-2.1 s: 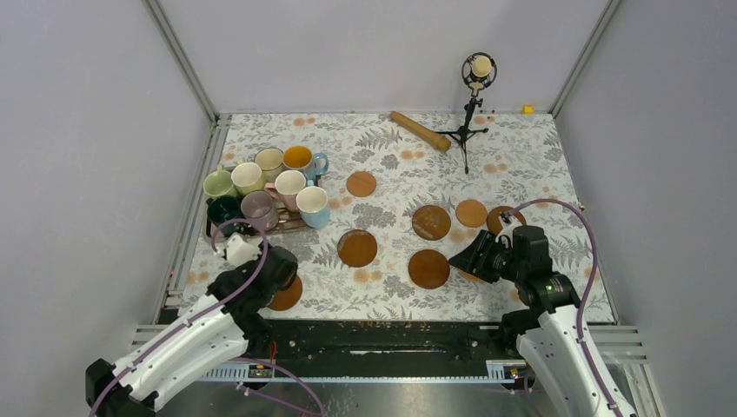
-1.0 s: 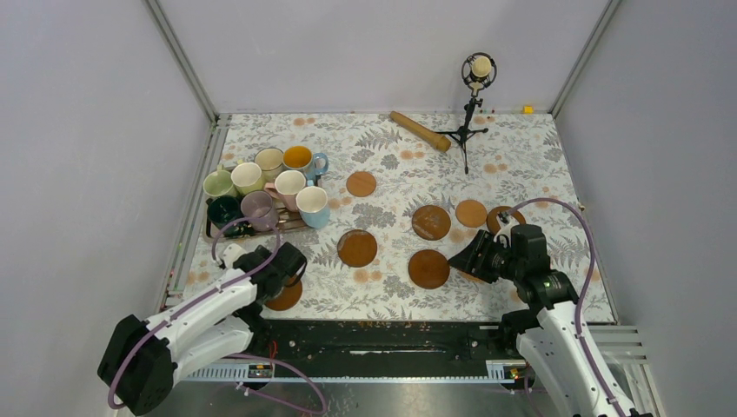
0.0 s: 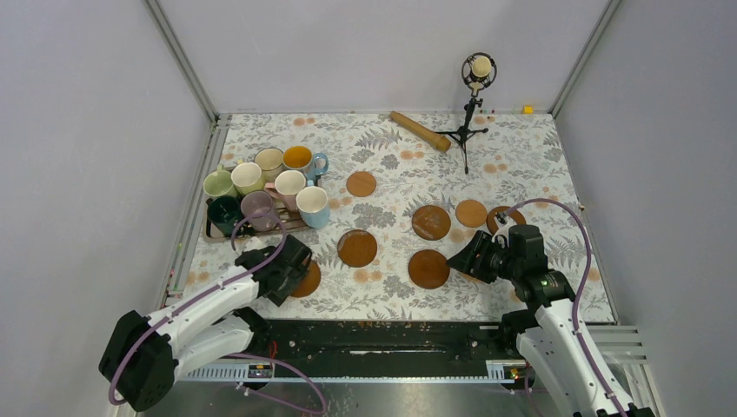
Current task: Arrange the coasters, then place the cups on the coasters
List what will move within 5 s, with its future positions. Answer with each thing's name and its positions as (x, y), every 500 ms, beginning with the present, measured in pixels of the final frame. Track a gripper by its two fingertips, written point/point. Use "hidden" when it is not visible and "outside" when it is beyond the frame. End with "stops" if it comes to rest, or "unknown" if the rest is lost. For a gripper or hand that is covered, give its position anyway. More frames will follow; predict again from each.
dark brown wooden coaster: (301, 278) (309, 275) (314, 274) (321, 275) (336, 279) (341, 281) (341, 281) (349, 283) (366, 288) (379, 288) (382, 288)
robot's left gripper: (285, 293)/(300, 277) (299, 289)/(315, 273) (287, 277)/(302, 261) (297, 274)/(309, 262) (314, 282)/(327, 273) (319, 284)/(334, 275) (306, 280)/(323, 272) (321, 277)/(334, 271) (346, 284)/(359, 282) (360, 287)/(376, 286) (362, 300)/(378, 301)

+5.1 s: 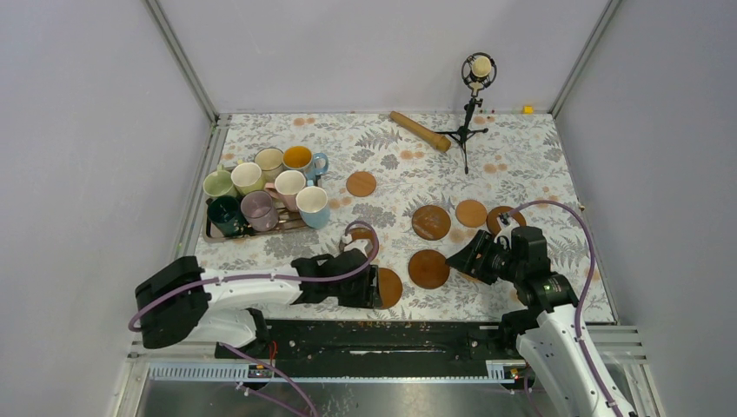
dark brown wooden coaster: (382, 288) (385, 287) (386, 287) (386, 286) (386, 284) (389, 276) (393, 268) stops
robot's left gripper: (365, 303)/(381, 304) (379, 291)/(395, 293) (379, 287)/(395, 290) (362, 315)/(376, 321) (367, 315)/(379, 320) (379, 300)/(390, 305) (382, 286)/(393, 290) (392, 259)/(405, 265) (341, 216)/(376, 231) (293, 221)/(330, 235) (277, 222)/(315, 235)
robot's right gripper: (446, 261)/(458, 267) (446, 262)/(459, 269) (448, 264)/(461, 270) (450, 264)/(463, 271) (450, 263)/(463, 269) (450, 264)/(463, 270) (449, 264)/(463, 271) (452, 258)/(466, 266) (452, 237)/(468, 246) (415, 197)/(433, 204) (396, 171)/(416, 175)

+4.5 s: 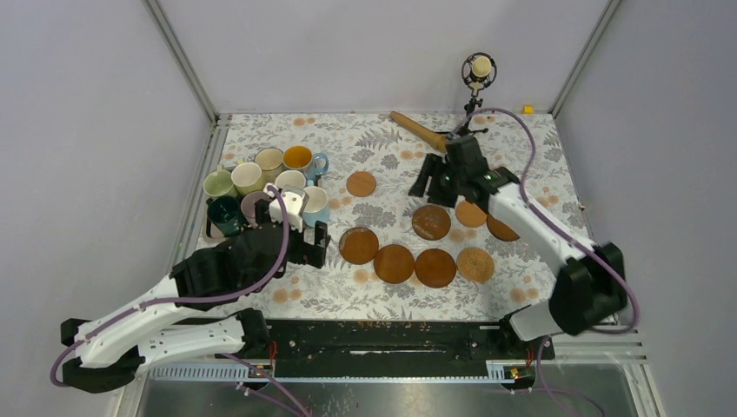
glossy brown wooden coaster: (431, 222) (431, 222) (431, 222) (431, 222) (431, 222) (431, 222) (431, 222) (431, 222) (418, 207) (407, 192) (407, 191)
robot's left gripper: (291, 221)/(328, 236) (276, 222)/(315, 235) (268, 221)/(307, 232) (271, 221)/(309, 232) (271, 221)/(309, 232) (272, 221)/(311, 232) (272, 221)/(310, 232) (272, 221)/(310, 232) (272, 221)/(310, 232) (272, 221)/(310, 232) (266, 221)/(304, 231)
robot's right gripper: (410, 193)/(428, 199) (396, 172)/(417, 176) (418, 216)/(445, 219) (421, 223)/(451, 227) (419, 223)/(448, 229) (415, 216)/(441, 223) (428, 218)/(452, 229) (427, 224)/(446, 238) (418, 209)/(433, 222) (413, 186)/(426, 199) (388, 153)/(408, 164)

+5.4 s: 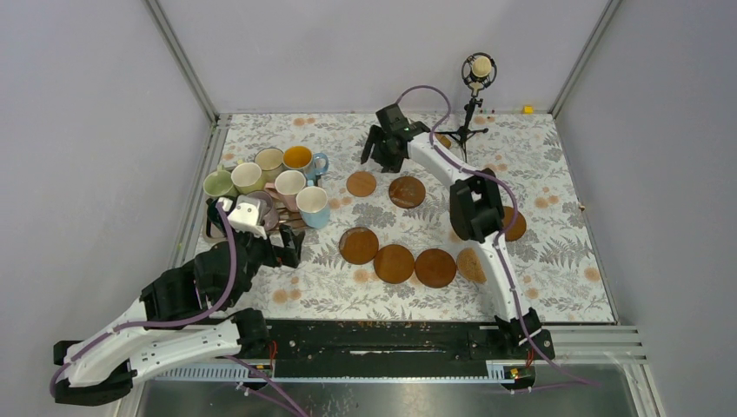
small light brown coaster: (362, 183) (362, 183) (362, 183) (362, 183) (362, 183) (362, 183) (362, 185) (364, 199) (366, 210) stops
robot's right gripper: (363, 162)/(382, 170) (365, 174)/(383, 180) (371, 185)/(381, 188) (384, 202)/(389, 204) (369, 171)/(374, 173) (355, 160)/(360, 163) (355, 167)/(360, 171) (360, 183)/(365, 185) (368, 191)/(374, 193) (362, 188)/(368, 190) (363, 198)/(370, 200)

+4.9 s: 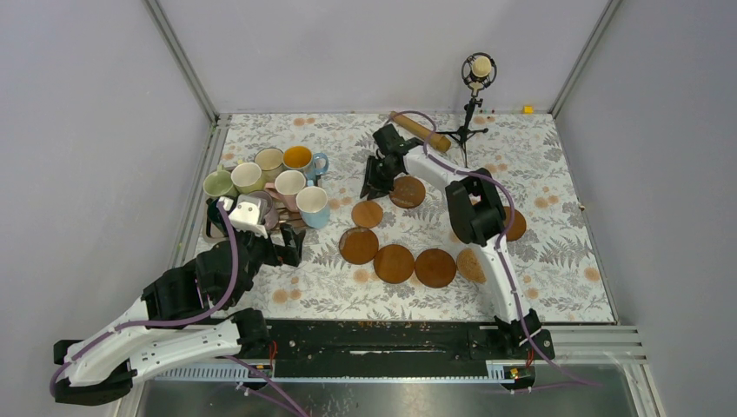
tan woven coaster: (476, 265) (476, 265) (476, 265) (476, 265) (476, 265) (476, 265) (462, 250) (447, 234) (432, 220) (415, 222) (404, 223)
robot's right gripper: (362, 196)/(368, 198) (368, 200)/(380, 203) (400, 206)/(420, 214) (453, 227)/(467, 240) (472, 251)/(481, 264) (472, 254)/(480, 266) (468, 248)/(474, 258) (458, 232)/(464, 239) (431, 214)/(435, 219) (411, 218)/(415, 223) (404, 220)/(409, 225)

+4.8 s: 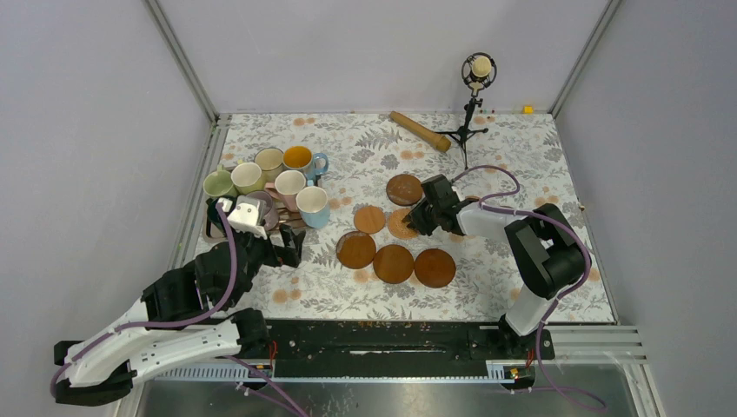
robot's right gripper: (405, 220)/(409, 225) (403, 223)/(408, 228) (404, 225)/(411, 233) (430, 202)/(444, 214) (463, 188)/(481, 199) (470, 193)/(488, 202) (470, 194)/(486, 202) (467, 195)/(484, 203) (465, 205)/(480, 213) (460, 194)/(481, 203) (465, 190)/(483, 199)

